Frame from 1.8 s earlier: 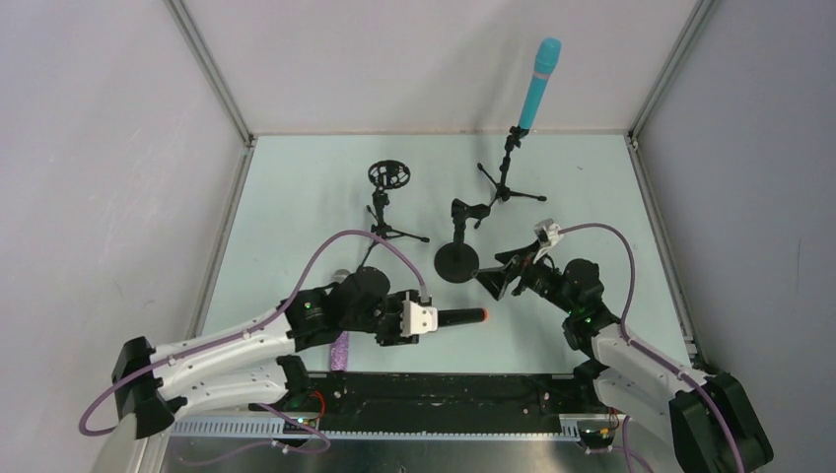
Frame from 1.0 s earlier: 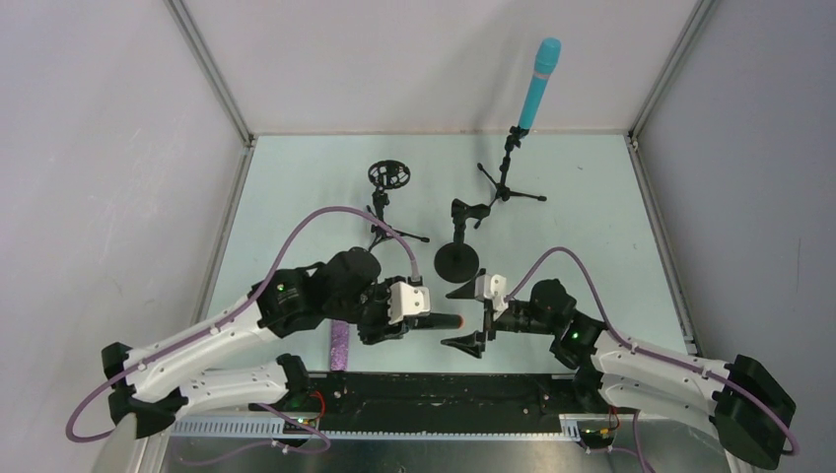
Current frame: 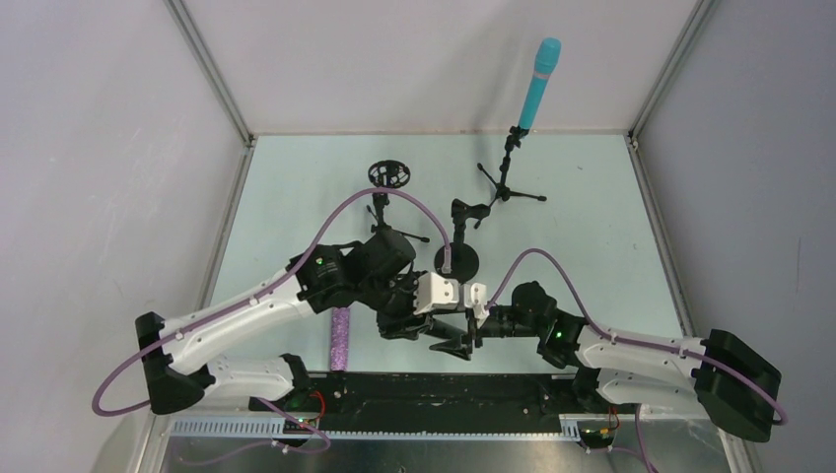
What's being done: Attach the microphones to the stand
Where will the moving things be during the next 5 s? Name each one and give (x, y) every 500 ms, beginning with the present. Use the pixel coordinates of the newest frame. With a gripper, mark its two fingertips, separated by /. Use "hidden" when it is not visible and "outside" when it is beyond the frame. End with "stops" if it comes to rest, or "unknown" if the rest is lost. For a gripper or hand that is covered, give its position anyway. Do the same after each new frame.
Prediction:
black microphone with orange end: (430, 319) (437, 314) (446, 308) (458, 299) (470, 291) (483, 284) (489, 280) (493, 280) stops
robot's left gripper: (417, 314)/(417, 337) (424, 315)/(423, 337) (423, 313)/(422, 340) (409, 273)/(415, 318) (359, 225)/(384, 263) (357, 237)/(392, 262) (396, 224)/(424, 250) (441, 184)/(454, 224) (459, 178)/(465, 218) (467, 189)/(469, 225) (470, 208)/(470, 214)
robot's right gripper: (429, 346)/(430, 313) (427, 341)/(428, 319) (426, 340)/(426, 322) (427, 328)/(430, 312) (436, 307)/(443, 293) (464, 285)/(473, 275) (475, 277)/(484, 267) (479, 277)/(487, 267) stops

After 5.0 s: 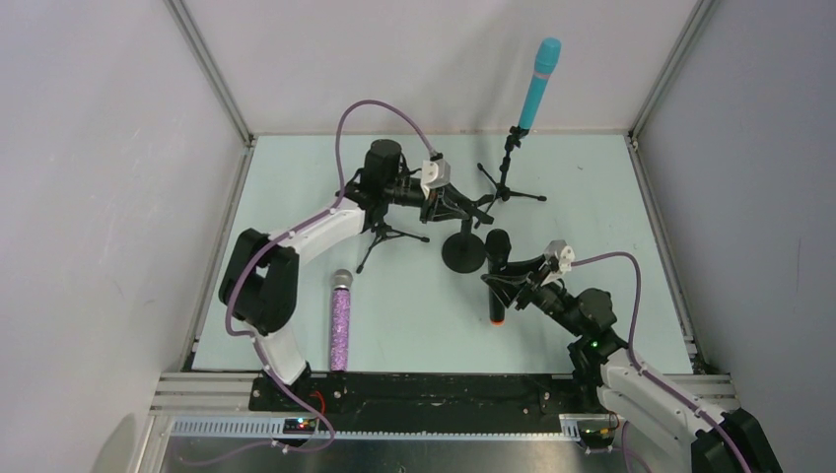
black microphone with orange end: (498, 277) (498, 272) (504, 256) (506, 244) (506, 234) (504, 231) (502, 228) (498, 227) (492, 228) (485, 229) (479, 229)
black round-base microphone stand: (466, 236) (449, 243) (447, 271) (447, 279) (448, 285) (448, 285) (448, 285) (449, 284) stops
robot's left gripper: (469, 207)/(469, 214) (458, 212)/(459, 221) (455, 236)/(455, 247) (455, 249)/(455, 261) (453, 251)/(454, 268) (446, 237)/(451, 276) (443, 231)/(450, 272) (448, 232)/(453, 273) (453, 237)/(456, 270) (456, 249)/(456, 258) (456, 247)/(457, 258)
robot's right gripper: (483, 273)/(492, 263) (484, 270)/(493, 259) (490, 253)/(500, 242) (492, 236)/(502, 224) (491, 233)/(502, 221) (492, 231)/(502, 219) (490, 228)/(501, 215) (486, 225)/(496, 212) (486, 226)/(495, 212) (475, 229)/(484, 216) (463, 230)/(473, 217)

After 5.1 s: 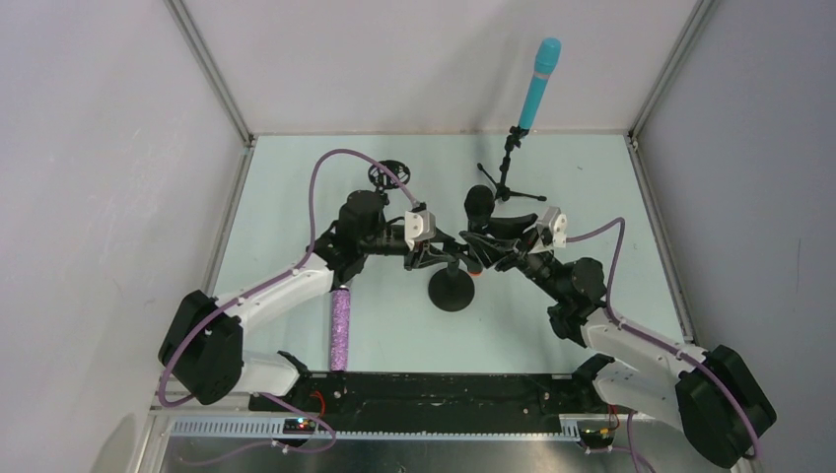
robot's left gripper: (456, 246)/(456, 258) (456, 247)/(457, 259) (456, 246)/(457, 258) (456, 245)/(456, 257) (455, 229)/(459, 269) (442, 220)/(452, 261) (421, 218)/(439, 255) (399, 239)/(423, 268) (417, 258)/(434, 290) (442, 242)/(454, 274) (455, 242)/(460, 265)
robot's right gripper: (462, 229)/(472, 216) (465, 233)/(476, 221) (465, 232)/(475, 221) (461, 231)/(473, 219) (457, 232)/(469, 221) (446, 248)/(473, 219) (463, 260)/(490, 229) (466, 276)/(493, 253) (469, 280)/(496, 260) (478, 276)/(503, 262) (480, 273)/(506, 262)

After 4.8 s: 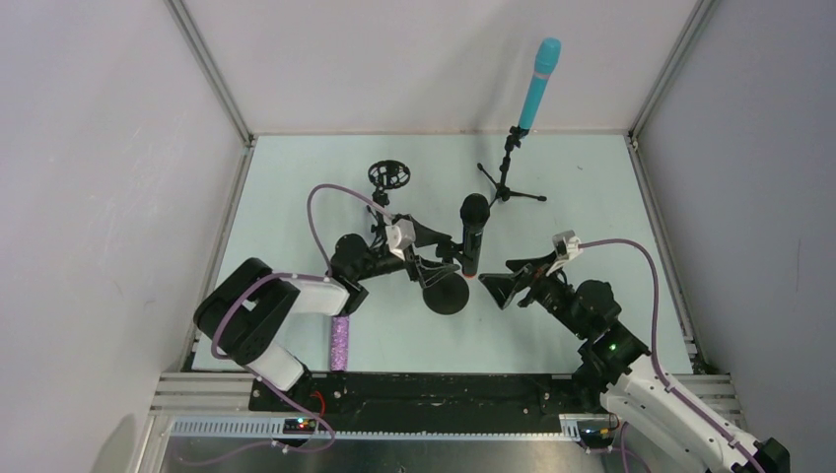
black microphone with orange end: (473, 234) (473, 234) (473, 233) (470, 226) (466, 209) (462, 193) (462, 186) (467, 182) (470, 176) stops
black round-base microphone stand: (448, 280) (448, 280) (448, 279) (448, 276) (449, 268) (450, 260) (451, 257) (451, 257) (449, 255) (444, 253) (441, 253)
robot's left gripper: (452, 238)/(460, 264) (457, 248)/(460, 264) (459, 256)/(460, 263) (459, 252)/(460, 259) (459, 234)/(461, 241) (455, 224)/(458, 230) (456, 226)/(459, 232) (458, 224)/(461, 230) (459, 218)/(462, 224) stops
robot's right gripper: (480, 274)/(505, 262) (481, 272)/(506, 260) (481, 276)/(507, 261) (472, 291)/(497, 269) (464, 288)/(490, 265) (451, 270)/(479, 247) (439, 264)/(455, 248) (441, 255)/(445, 251) (440, 253)/(445, 249) (437, 252)/(441, 248) (431, 260)/(435, 255)

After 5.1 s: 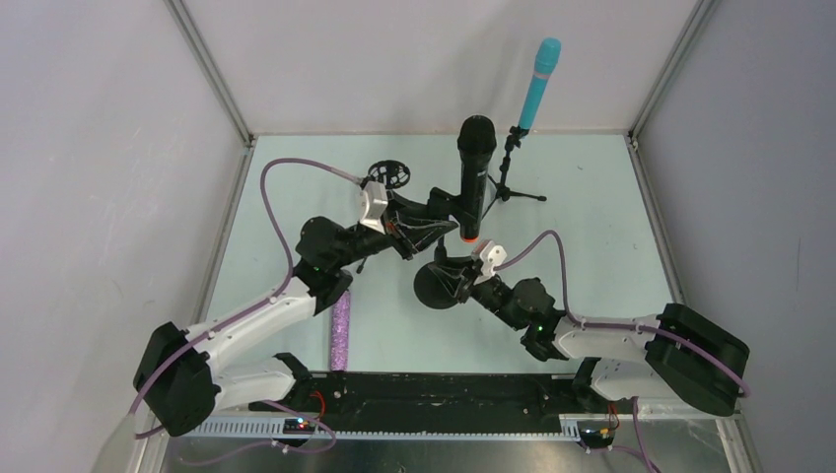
black microphone with orange end: (473, 176) (474, 179) (474, 181) (474, 184) (478, 187) (476, 191) (467, 186) (490, 166) (532, 148) (582, 139) (589, 138)
black round-base microphone stand: (441, 253) (444, 255) (450, 257) (456, 258) (457, 260) (457, 260) (461, 255) (472, 240) (500, 218) (538, 203) (550, 203)
robot's left gripper: (455, 213)/(457, 221) (455, 213)/(458, 221) (457, 212)/(458, 221) (464, 218)/(465, 227) (466, 221)/(468, 230) (462, 212)/(468, 235) (453, 208)/(465, 248) (433, 208)/(452, 244) (431, 208)/(451, 245) (426, 211)/(446, 248) (425, 211)/(446, 247)
robot's right gripper: (431, 262)/(436, 257) (434, 263)/(438, 258) (443, 273)/(469, 244) (434, 270)/(457, 242) (438, 253)/(445, 245) (439, 252)/(445, 245) (444, 246)/(452, 240) (457, 231)/(466, 225) (489, 208)/(498, 204) (533, 188)/(542, 187) (549, 188)/(558, 188)

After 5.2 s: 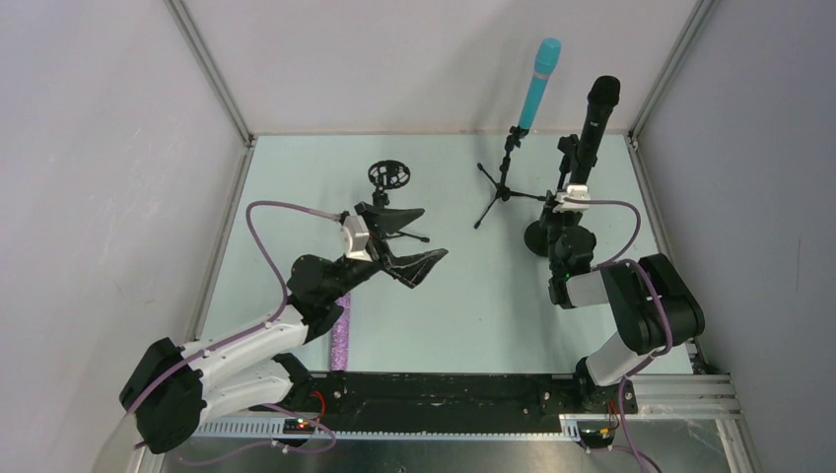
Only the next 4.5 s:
black microphone with orange end: (592, 137) (596, 138) (595, 145) (595, 152) (599, 159) (605, 165) stops
robot's left gripper: (425, 211)/(446, 247) (423, 210)/(445, 245) (420, 212)/(441, 248) (413, 211)/(436, 244) (408, 208)/(433, 240) (381, 204)/(412, 227) (373, 209)/(405, 227) (372, 239)/(404, 247) (369, 251)/(403, 251) (372, 209)/(408, 214)
robot's right gripper: (551, 189)/(561, 189) (552, 190)/(561, 191) (549, 198)/(559, 198) (535, 194)/(565, 195) (536, 198)/(576, 202) (539, 205)/(579, 212) (548, 215)/(587, 226) (532, 242)/(569, 251) (522, 266)/(558, 275) (511, 282)/(546, 289)

